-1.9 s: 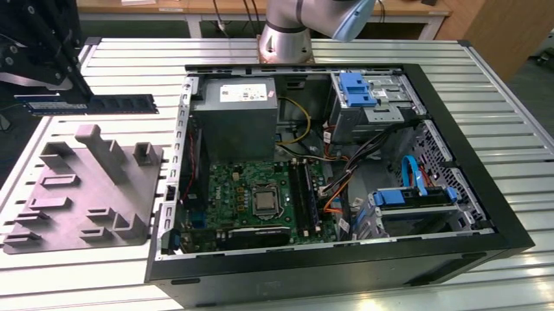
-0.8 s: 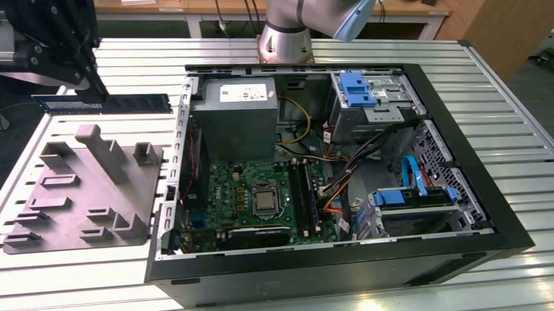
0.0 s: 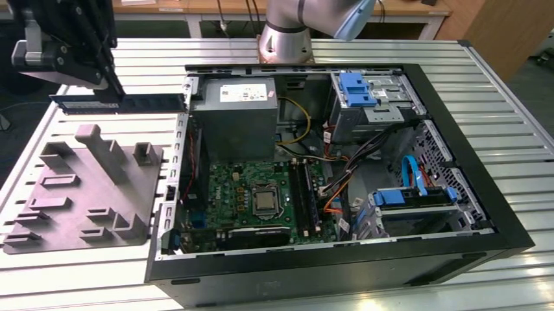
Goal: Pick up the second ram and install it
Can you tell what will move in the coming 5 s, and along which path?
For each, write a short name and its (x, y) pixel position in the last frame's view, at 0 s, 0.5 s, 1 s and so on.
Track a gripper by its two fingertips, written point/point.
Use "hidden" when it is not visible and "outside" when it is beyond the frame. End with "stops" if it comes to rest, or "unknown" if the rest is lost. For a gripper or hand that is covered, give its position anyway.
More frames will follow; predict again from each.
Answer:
blue RAM stick: (119, 104) (131, 103) (144, 103) (157, 103) (170, 103) (183, 103) (196, 103) (209, 103) (222, 103) (234, 104) (246, 107)
gripper: (116, 111)/(115, 112) (126, 110)/(126, 111) (138, 110)/(138, 111) (152, 109)/(152, 110) (165, 109)/(165, 110) (179, 109)/(179, 109) (193, 108)/(192, 109) (205, 108)/(205, 109) (217, 107)/(217, 108) (230, 108)/(230, 108) (242, 112)/(242, 113)

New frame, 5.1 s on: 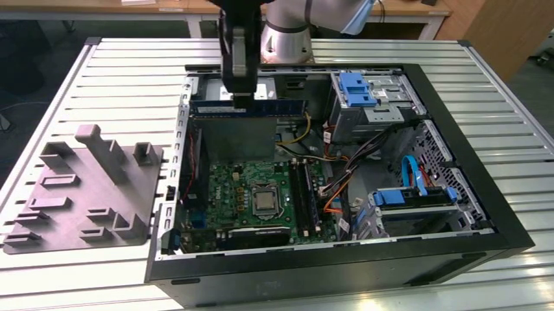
blue RAM stick: (248, 108) (252, 114) (254, 119) (254, 124) (254, 129) (255, 133) (259, 137) (264, 139) (269, 140) stops
gripper: (244, 113)/(244, 114) (250, 118)/(250, 119) (251, 124)/(251, 125) (251, 129)/(251, 130) (252, 134)/(252, 135) (252, 138)/(252, 139) (257, 142)/(257, 143) (263, 142)/(263, 143) (268, 144)/(268, 145) stops

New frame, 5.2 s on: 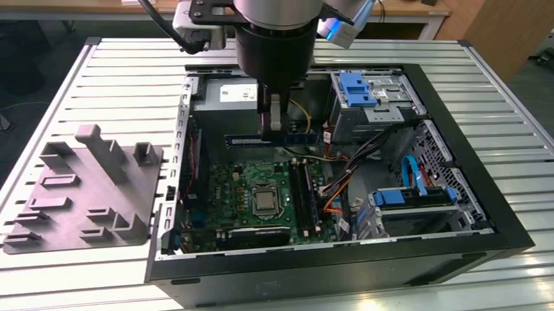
blue RAM stick: (272, 140) (274, 143) (276, 146) (277, 148) (277, 150) (278, 151) stops
gripper: (271, 143)/(271, 144) (273, 146)/(273, 147) (277, 150)/(277, 151) (277, 153)/(277, 154) (277, 155)/(277, 156) stops

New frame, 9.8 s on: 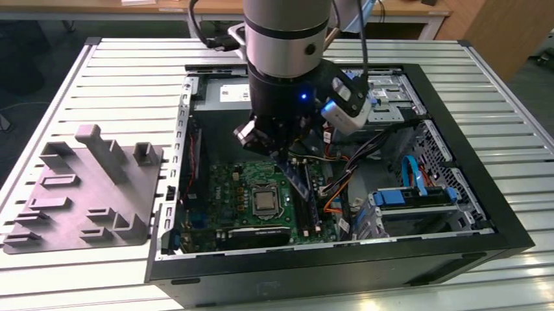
blue RAM stick: (282, 162) (282, 163) (282, 163) (282, 164) (282, 164) (282, 165) (282, 165) (284, 166) (290, 167) stops
gripper: (282, 164)/(282, 164) (283, 164)/(282, 165) (283, 165)/(282, 165) (284, 166)/(283, 166) (284, 166)/(283, 166) (284, 167)/(283, 167) (284, 168)/(283, 168) (287, 168)/(286, 168) (292, 169)/(291, 169) stops

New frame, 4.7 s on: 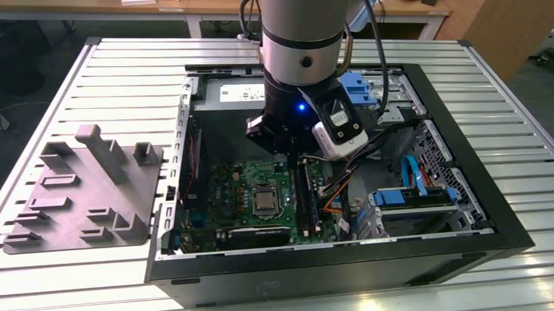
blue RAM stick: (293, 168) (293, 168) (295, 168) (297, 168) (298, 168) (298, 169) (298, 171) (298, 173) (299, 175) (300, 177) (301, 179)
gripper: (294, 169)/(294, 169) (295, 169)/(294, 169) (296, 170)/(295, 170) (299, 170)/(298, 170) (299, 170)/(298, 170) (299, 171)/(298, 171) (299, 172)/(298, 172) (299, 173)/(298, 173) (299, 175)/(298, 175) stops

